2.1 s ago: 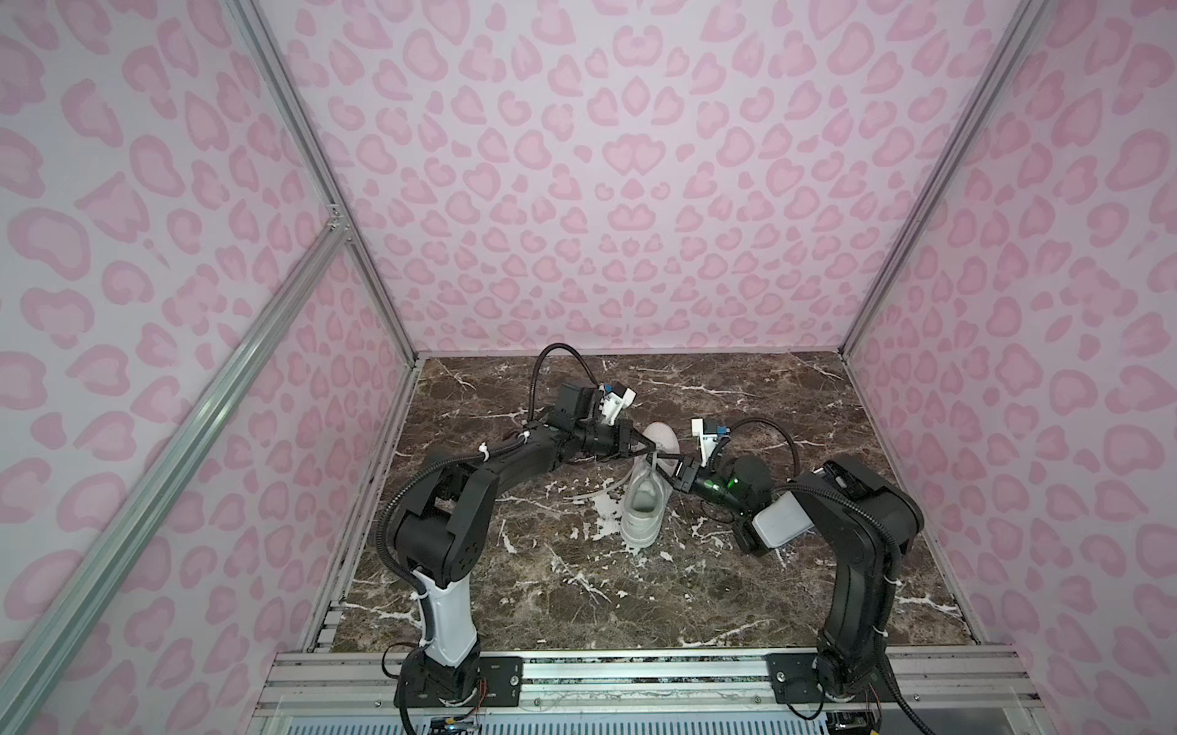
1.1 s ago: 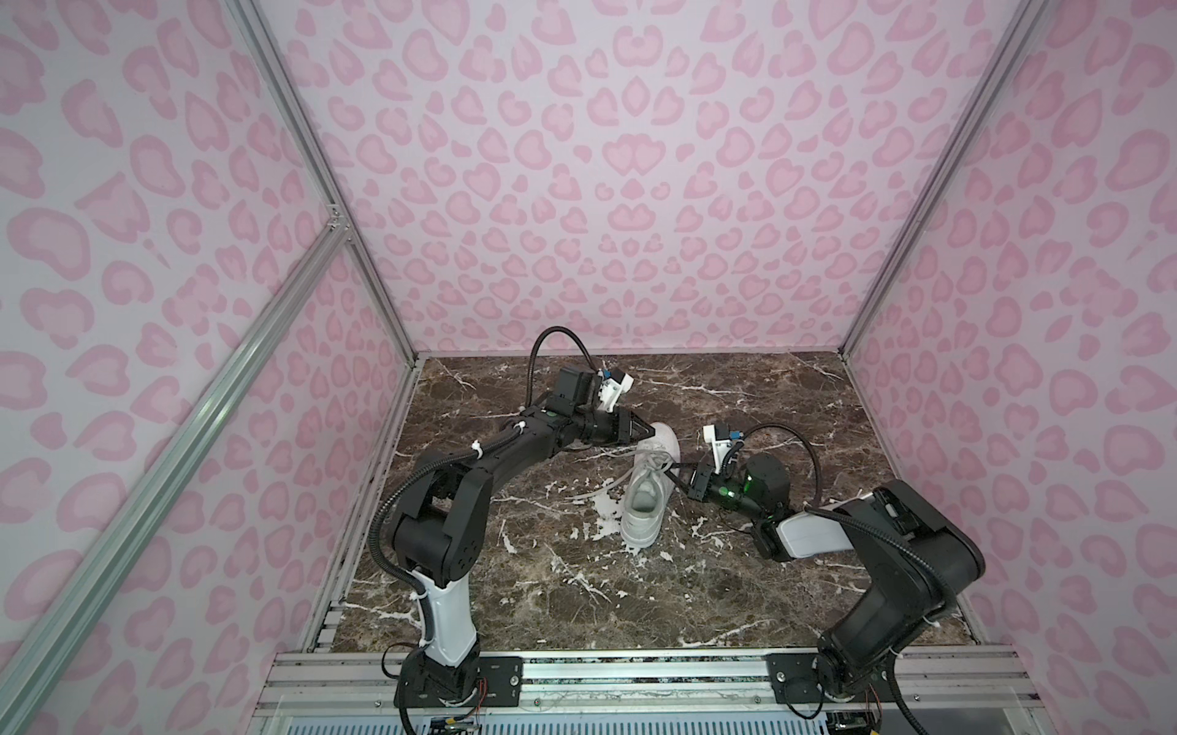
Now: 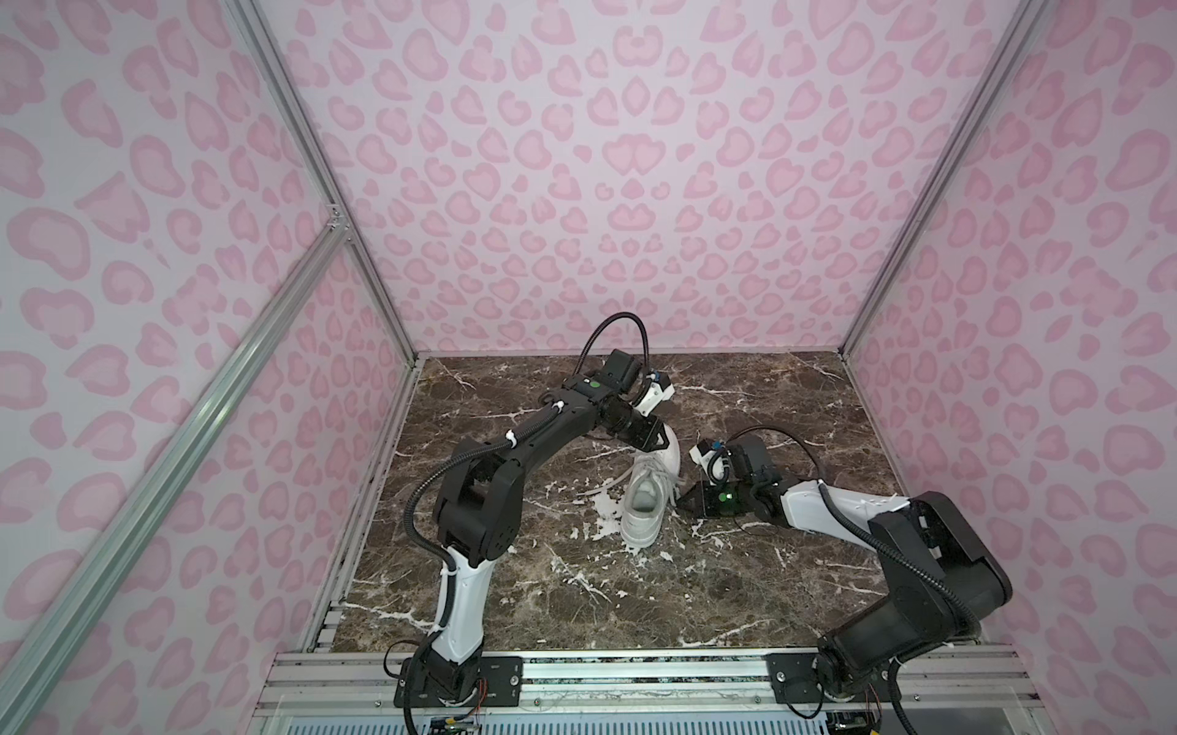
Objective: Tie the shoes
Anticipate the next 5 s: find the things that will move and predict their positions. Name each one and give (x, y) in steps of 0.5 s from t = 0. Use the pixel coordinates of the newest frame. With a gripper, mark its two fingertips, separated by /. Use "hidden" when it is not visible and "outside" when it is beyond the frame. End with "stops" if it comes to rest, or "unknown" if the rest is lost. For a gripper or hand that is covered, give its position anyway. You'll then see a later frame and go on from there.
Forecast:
robot's right gripper: (678, 504)/(678, 504) (684, 497)/(692, 498) (688, 488)/(696, 489) (679, 479)/(683, 480) (680, 460)/(680, 460) (679, 448)/(679, 448) (677, 440)/(677, 440) (676, 436)/(676, 436) (671, 433)/(671, 433) (669, 429)/(669, 429) (683, 435)/(688, 438)

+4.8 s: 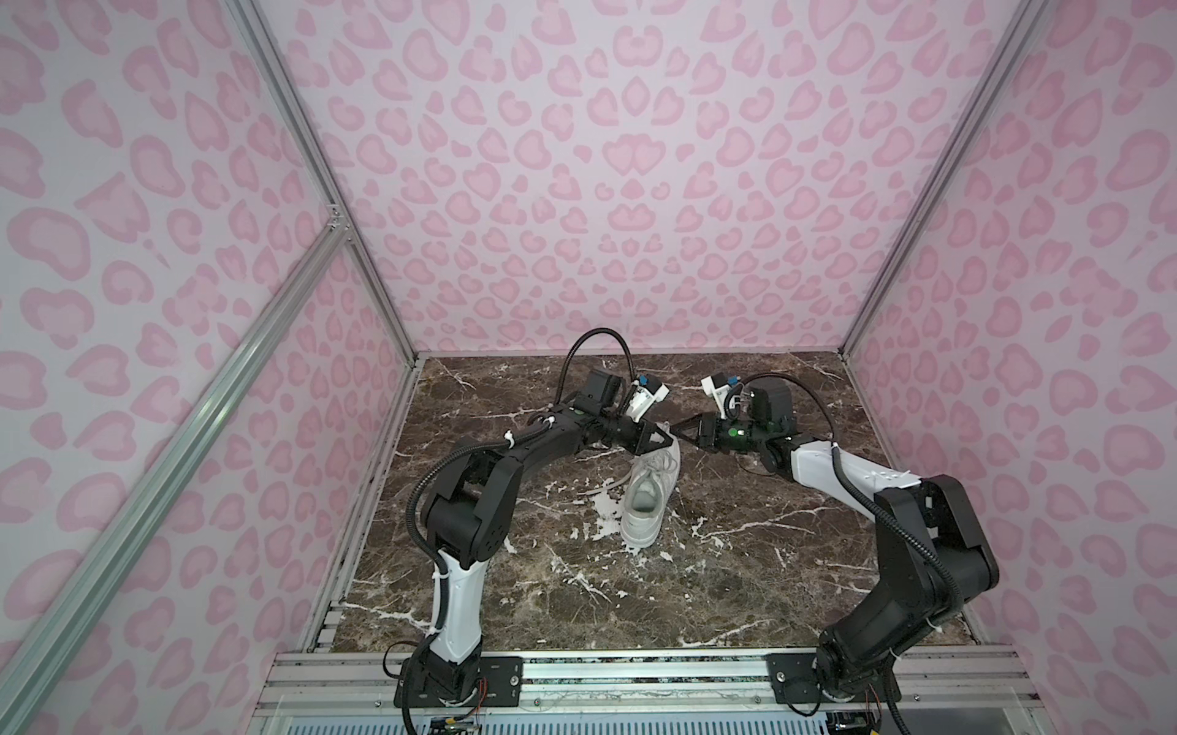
robot's left gripper: (672, 441)/(672, 441) (670, 440)/(670, 440) (669, 440)/(669, 440) (668, 442)/(668, 442) (666, 441)/(666, 441) (665, 441)/(665, 441) (666, 443)/(666, 443) (664, 435)/(664, 435) (660, 433)/(660, 433) (650, 429)/(650, 429) (639, 423)/(639, 423)
robot's right gripper: (672, 429)/(675, 430) (681, 470)/(690, 468) (673, 472)/(684, 467) (657, 463)/(666, 457) (653, 460)/(655, 459) (656, 460)/(656, 460) (660, 464)/(660, 464) (662, 469)/(662, 469) (665, 472)/(665, 472) (669, 480)/(669, 480) (667, 481)/(667, 481)

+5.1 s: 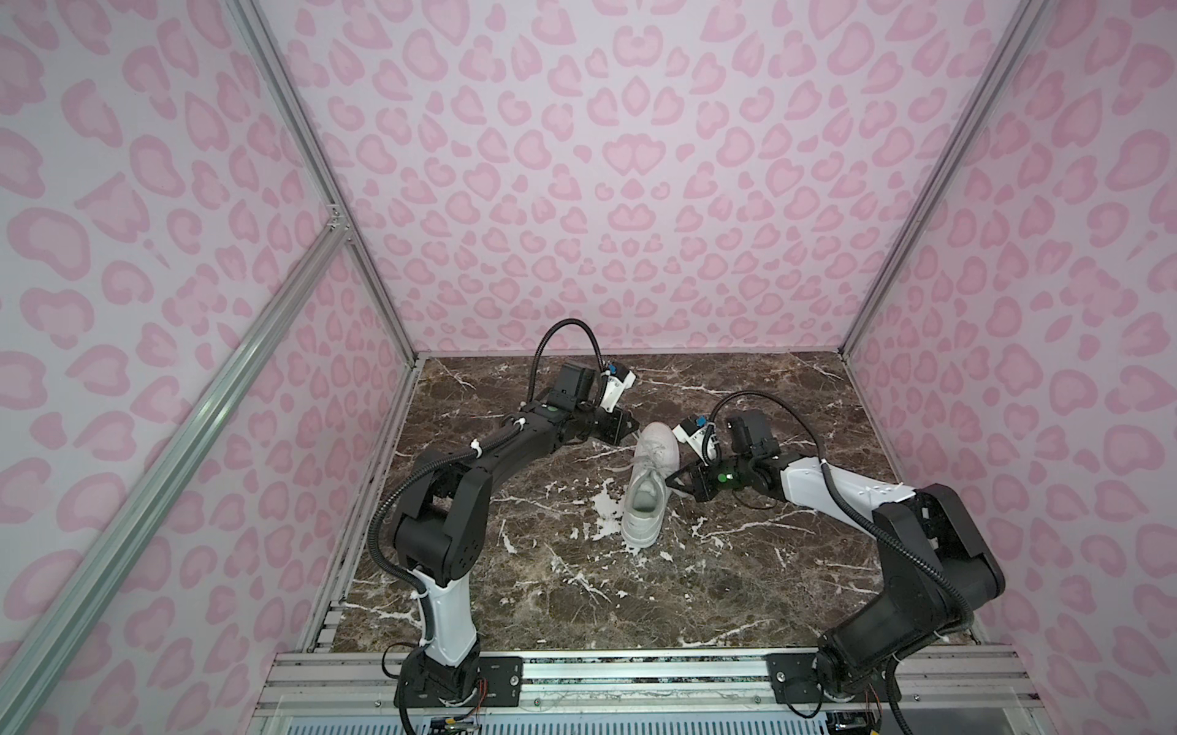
robot's left gripper: (637, 423)/(637, 423) (633, 423)/(633, 423) (628, 423)/(628, 423) (624, 428)/(624, 428) (627, 427)/(627, 427) (628, 425)/(628, 425) (625, 423)/(625, 423) (618, 419)/(618, 419) (614, 419)/(614, 419) stops
robot's right gripper: (668, 482)/(668, 482) (669, 483)/(669, 483) (674, 479)/(674, 479) (671, 479)/(671, 479) (669, 481)/(674, 478) (672, 481)/(672, 481) (685, 484)/(685, 484) (695, 489)/(695, 489) (698, 491)/(698, 491) stops

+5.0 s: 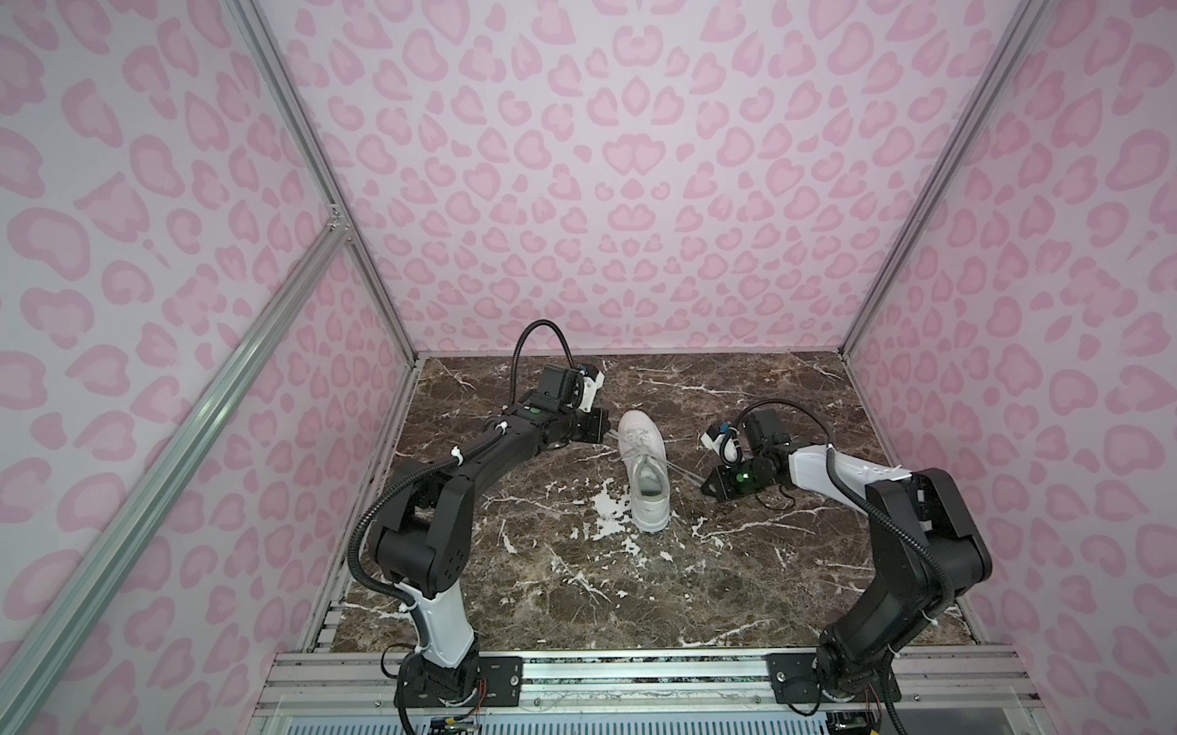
robot's right gripper: (705, 492)/(705, 492) (706, 493)/(706, 493) (708, 493)/(708, 493) (708, 492)/(708, 492) (704, 492)/(704, 492) (707, 493)/(707, 493) (708, 493)/(708, 493) (700, 476)/(711, 474) (686, 427)/(697, 424) (653, 436)/(663, 432) (671, 432)/(681, 428)

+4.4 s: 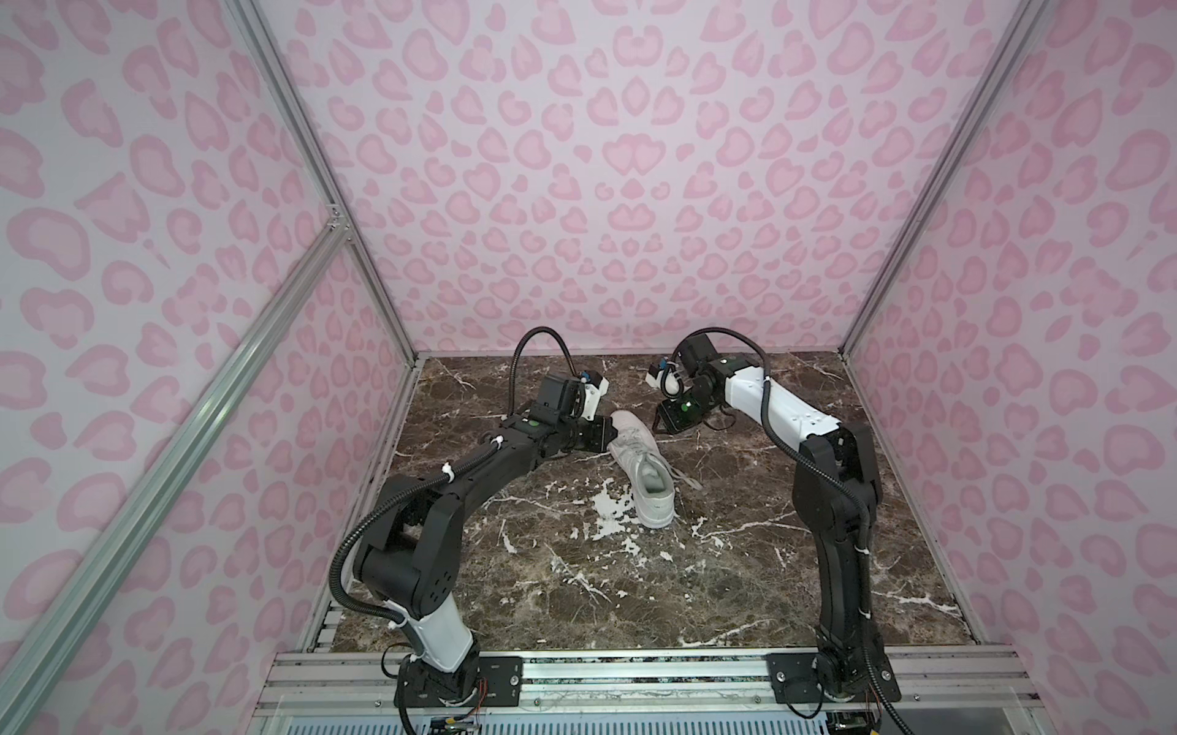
robot's left gripper: (617, 432)/(617, 432) (595, 420)/(610, 419) (599, 434)/(613, 433) (591, 417)/(603, 415) (584, 457)/(596, 452) (613, 456)/(621, 453) (626, 446)/(633, 443) (629, 446)/(634, 443) (631, 447)/(631, 447) (629, 444)/(629, 444) (620, 445)/(620, 445)
robot's right gripper: (655, 431)/(665, 427) (670, 430)/(680, 426) (669, 433)/(679, 429) (650, 434)/(660, 428) (627, 434)/(635, 425) (638, 430)/(648, 422) (653, 434)/(662, 429) (655, 437)/(664, 432) (656, 438)/(664, 434) (654, 441)/(663, 436) (650, 446)/(657, 442)

